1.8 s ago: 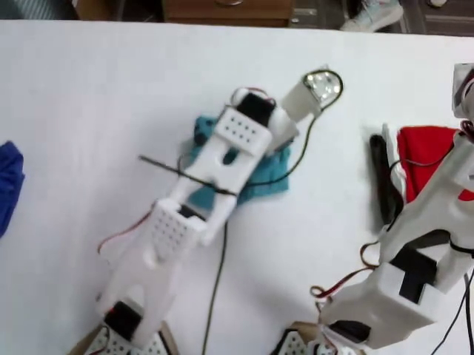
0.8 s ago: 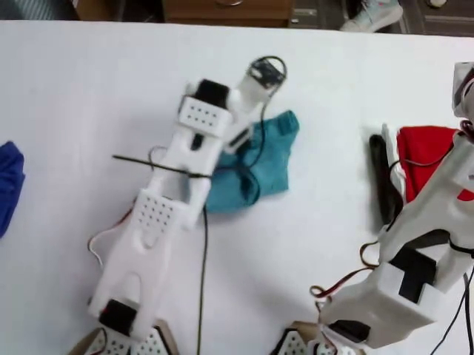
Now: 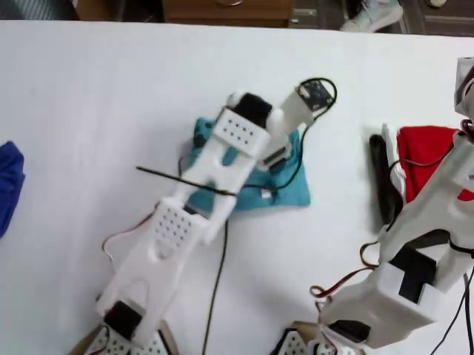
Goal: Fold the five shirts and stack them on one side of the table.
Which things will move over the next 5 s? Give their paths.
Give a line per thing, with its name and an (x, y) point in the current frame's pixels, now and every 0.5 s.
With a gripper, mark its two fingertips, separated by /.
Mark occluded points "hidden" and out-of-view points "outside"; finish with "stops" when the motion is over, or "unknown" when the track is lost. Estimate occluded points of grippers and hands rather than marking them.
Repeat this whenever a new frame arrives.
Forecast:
teal shirt: (244, 164) (242, 163) (241, 163) (241, 163) (241, 163) (241, 163) (241, 162) (241, 159) (241, 155) (241, 152) (243, 148)
left gripper: (275, 171)/(267, 166) (234, 159)/(226, 154) (201, 143)/(191, 139) (175, 115)/(164, 111) (92, 103)/(81, 102) (73, 113)/(62, 111) (72, 119)/(60, 117) (67, 121)/(55, 118) (62, 123)/(50, 120) (56, 125)/(44, 123) (49, 126)/(37, 125)
right gripper: (461, 127)/(472, 123) (458, 126)/(471, 122) (433, 122)/(447, 115) (324, 125)/(338, 107) (241, 206)/(260, 173) (226, 238)/(246, 196) (225, 227)/(242, 186) (228, 214)/(241, 181) (231, 200)/(239, 177) (233, 188)/(238, 173) (232, 179)/(238, 167)

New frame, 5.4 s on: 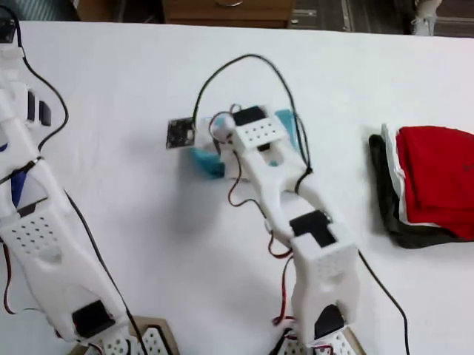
teal shirt: (248, 143) (278, 131) (307, 118) (345, 105) (414, 91) (470, 80) hidden (468, 122) (458, 139) hidden hidden
left gripper: (49, 126)/(37, 125) (49, 126)/(37, 125) (49, 126)/(37, 125) (52, 127)/(40, 125) (66, 129)/(54, 127) (77, 131)/(65, 128) (71, 129)/(60, 126) (48, 121)/(37, 121) (49, 121)/(38, 120) (51, 121)/(40, 119) (53, 120)/(41, 119)
right gripper: (240, 169)/(244, 157) (274, 147)/(279, 135) (308, 125)/(315, 113) (335, 107)/(344, 96) outside outside outside outside (468, 146)/(473, 141) outside outside

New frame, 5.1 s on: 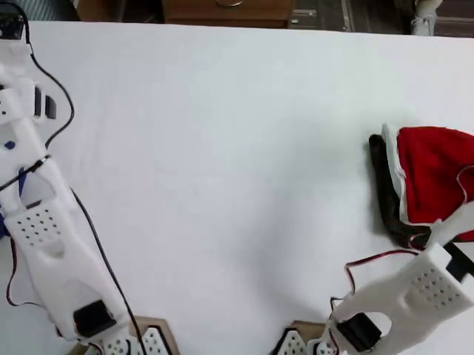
teal shirt: hidden hidden (457, 154) (449, 156) (442, 158) (435, 158) (434, 161) (436, 163) (439, 163) (442, 163) (444, 164)
left gripper: (53, 120)/(41, 118) (56, 119)/(44, 118) (58, 119)/(46, 117) (59, 118)/(47, 117) (58, 118)/(47, 117) (58, 118)/(47, 117) (60, 118)/(48, 117) (61, 118)/(49, 117) (63, 118)/(51, 116) (65, 117)/(53, 116) (72, 116)/(60, 114)
right gripper: outside outside (464, 151)/(472, 144) (448, 152)/(456, 144) (430, 149)/(440, 142) (424, 123)/(447, 121) (415, 140)/(435, 140) (418, 148)/(435, 147) (430, 148)/(444, 146) (442, 149)/(452, 145) (456, 150)/(463, 146)

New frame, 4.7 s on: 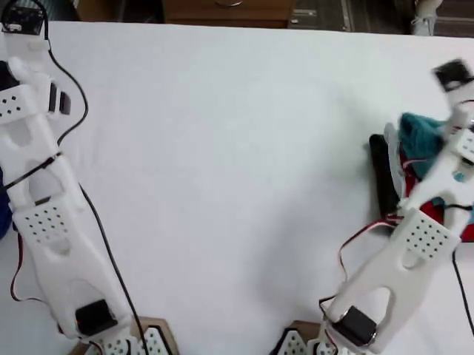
teal shirt: (443, 163) (445, 165) (446, 167) (442, 167) (437, 164) (435, 160) (433, 162) stops
left gripper: (66, 117)/(54, 115) (75, 115)/(64, 113) (79, 114)/(67, 112) (68, 117)/(56, 115) (60, 118)/(48, 117) (60, 118)/(48, 117) (63, 118)/(51, 116) (64, 118)/(53, 116) (56, 119)/(44, 118) (51, 120)/(39, 119) (49, 121)/(37, 120)
right gripper: (447, 149)/(455, 145) (462, 151)/(468, 147) (448, 145)/(455, 142) (410, 141)/(419, 138) (409, 125)/(423, 124) (465, 133)/(473, 137) (442, 181)/(463, 185) (418, 177)/(438, 178) (394, 162)/(412, 160) (395, 147)/(413, 146) (413, 132)/(431, 134)

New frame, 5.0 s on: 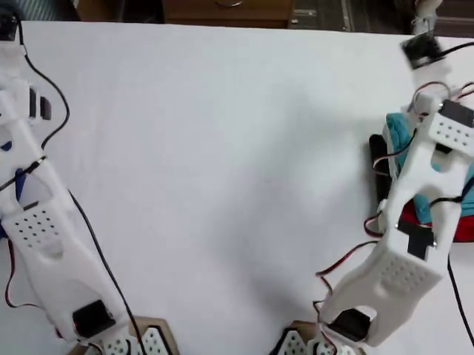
teal shirt: (434, 164) (434, 164) (444, 159) (441, 160) (441, 160) (441, 160) (437, 162) stops
left gripper: (49, 121)/(37, 120) (51, 121)/(39, 119) (51, 121)/(39, 119) (58, 118)/(46, 117) (57, 119)/(45, 117) (64, 117)/(52, 116) (66, 117)/(54, 115) (66, 117)/(54, 115) (58, 118)/(47, 117) (31, 128)/(19, 127) outside
right gripper: (413, 132)/(431, 134) (444, 150)/(459, 153) (461, 158)/(470, 158) (468, 152)/(473, 155) outside outside (442, 190)/(458, 197) (441, 178)/(458, 185) (421, 194)/(441, 200) (408, 200)/(427, 205) (341, 207)/(359, 200)

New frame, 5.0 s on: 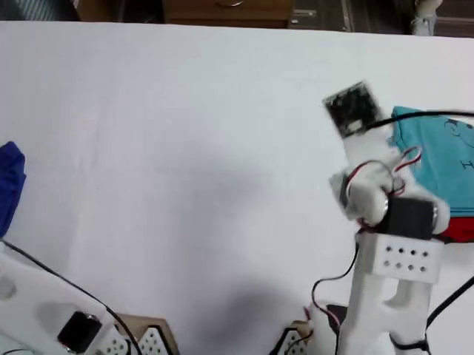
dark blue shirt: (10, 185) (10, 189) (10, 192) (33, 153) (111, 138) (229, 187) (229, 193) (226, 189) (228, 190) (230, 190) (226, 174)
left gripper: outside outside outside (52, 111)/(43, 111) (121, 127)/(112, 125) (225, 180)/(216, 175) (236, 186)/(212, 172) (73, 137)/(36, 137) (49, 172)/(21, 167) (26, 207)/(7, 197) (17, 220)/(1, 207)
right gripper: (341, 207)/(359, 200) (336, 213)/(354, 205) (330, 218)/(348, 209) (333, 217)/(351, 208) (343, 209)/(359, 202) (348, 201)/(364, 196) (347, 203)/(364, 197) (277, 209)/(294, 197) (237, 198)/(254, 185) (197, 188)/(214, 172) (194, 158)/(207, 145)

